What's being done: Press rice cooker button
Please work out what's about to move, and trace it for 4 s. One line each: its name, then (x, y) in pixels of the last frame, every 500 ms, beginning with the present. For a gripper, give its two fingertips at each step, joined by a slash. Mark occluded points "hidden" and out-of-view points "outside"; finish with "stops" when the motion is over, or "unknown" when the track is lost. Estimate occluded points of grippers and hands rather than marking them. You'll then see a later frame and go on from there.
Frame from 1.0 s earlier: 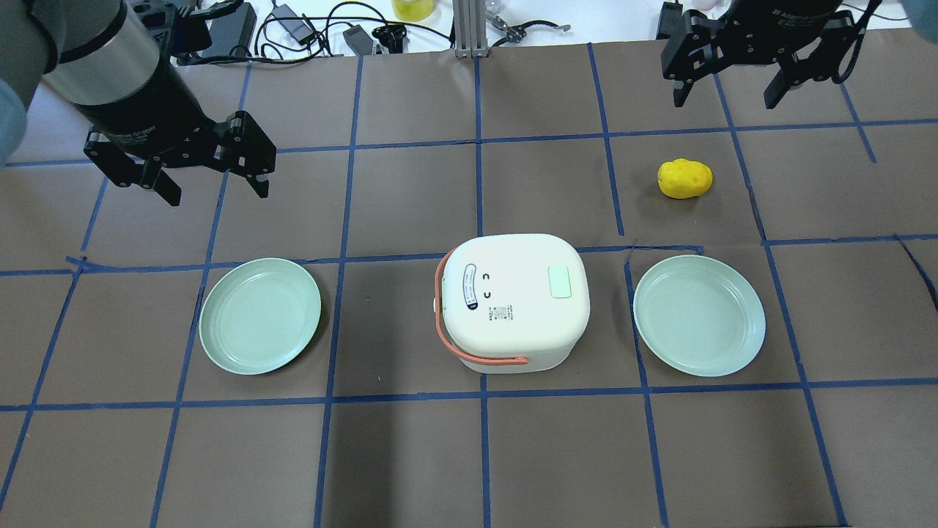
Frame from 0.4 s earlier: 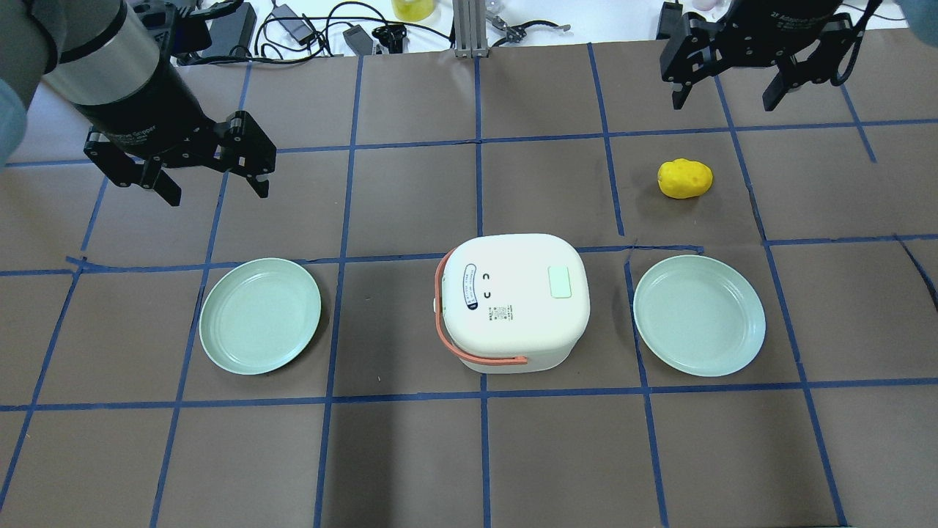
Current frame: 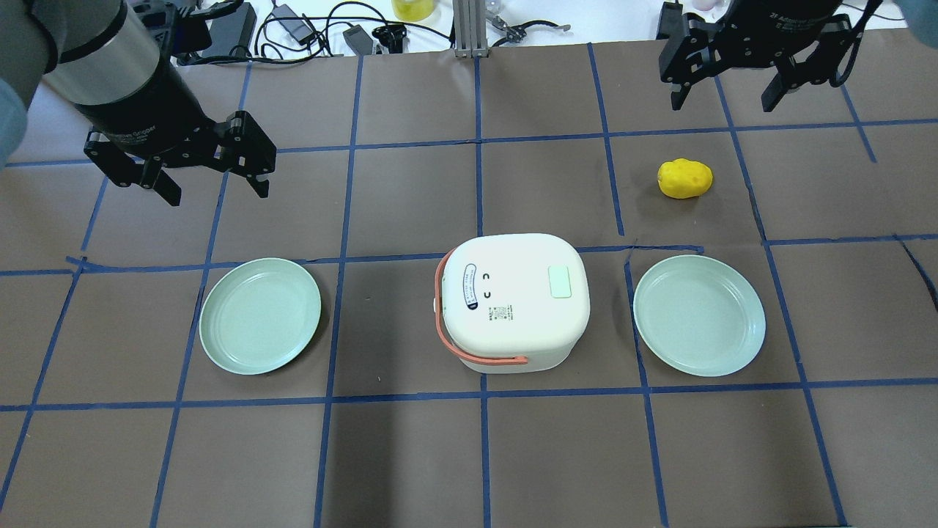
white rice cooker lid: (516, 295) (516, 295) (516, 295) (516, 295) (516, 295) (516, 293) (490, 279) (453, 265) (448, 265)
robot's right gripper: (678, 103)/(762, 105) (663, 119)/(742, 121) (619, 193)/(644, 194) (588, 252)/(592, 252) (562, 280)/(566, 280) (556, 279)/(562, 279) (566, 220)/(631, 220) (650, 131)/(733, 134) (707, 87)/(792, 88)

